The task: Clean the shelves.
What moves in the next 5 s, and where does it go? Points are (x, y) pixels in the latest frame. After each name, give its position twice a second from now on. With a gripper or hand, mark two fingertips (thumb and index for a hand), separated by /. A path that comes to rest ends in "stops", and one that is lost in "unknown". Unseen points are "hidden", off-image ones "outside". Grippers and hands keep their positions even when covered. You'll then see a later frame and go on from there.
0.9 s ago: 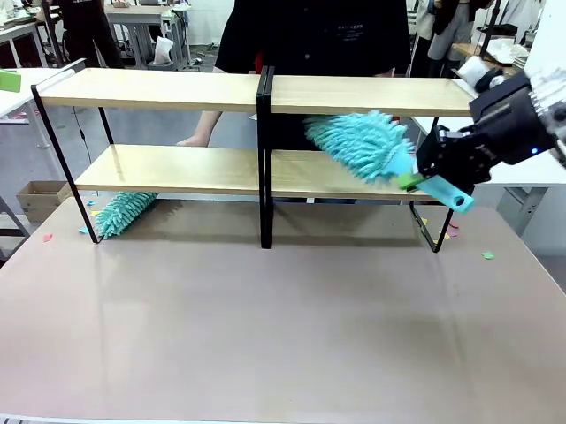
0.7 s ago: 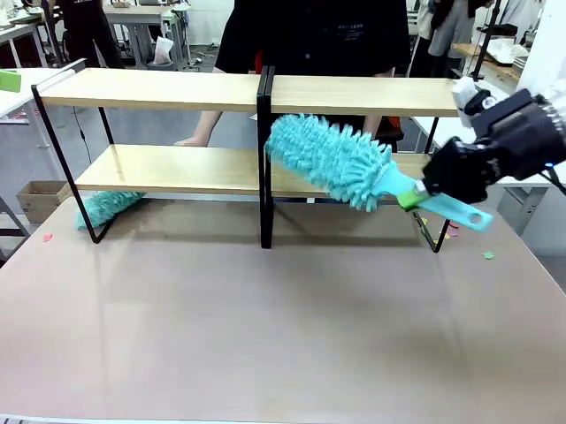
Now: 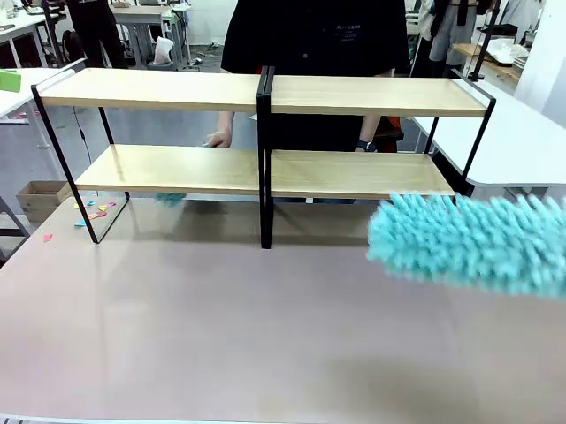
turquoise microfiber duster: (508, 249) (538, 285) (545, 269) (550, 256) (550, 256) (550, 256) (550, 256) (540, 265) (515, 287) (481, 324) (452, 330)
turquoise microfiber duster: (189, 178) (224, 172) hidden hidden hidden (260, 184) (271, 186) (278, 187) stops
left gripper: (20, 83)/(19, 90) (20, 83)/(19, 90) (20, 83)/(19, 90) (20, 83)/(19, 90) (20, 83)/(19, 90) (20, 83)/(19, 90) (20, 83)/(19, 90) (42, 90)/(43, 98) (96, 108)/(102, 119) (133, 173)/(139, 190) (121, 251)/(123, 278)
hand on the left: (204, 146)/(210, 155) (232, 153)/(236, 162) (237, 172)/(237, 183) (241, 187)/(241, 200) (249, 183)/(247, 196) (257, 174)/(254, 187) outside outside outside outside outside
hand on the right: (352, 164)/(356, 178) (351, 169)/(354, 183) (351, 180)/(354, 193) (351, 188)/(356, 201) (355, 179)/(359, 193) (361, 174)/(365, 188) (367, 175)/(370, 189) (371, 175)/(373, 189) stops

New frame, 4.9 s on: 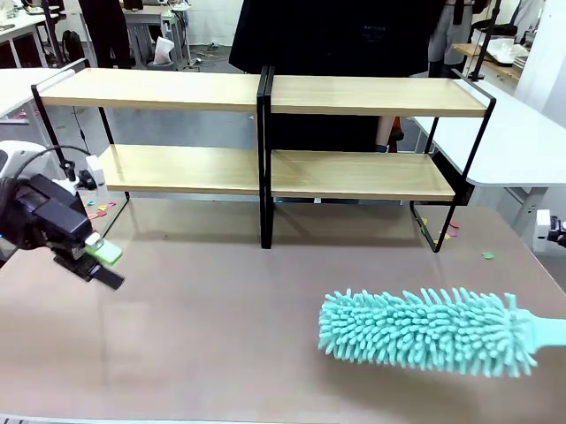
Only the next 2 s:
turquoise microfiber duster: (460, 332) (421, 322) (409, 329) (407, 331) (405, 334)
left gripper: (119, 256)/(121, 284) (129, 232)/(130, 256) stops
right gripper: outside (518, 344)/(522, 329) (489, 316)/(495, 319) outside outside

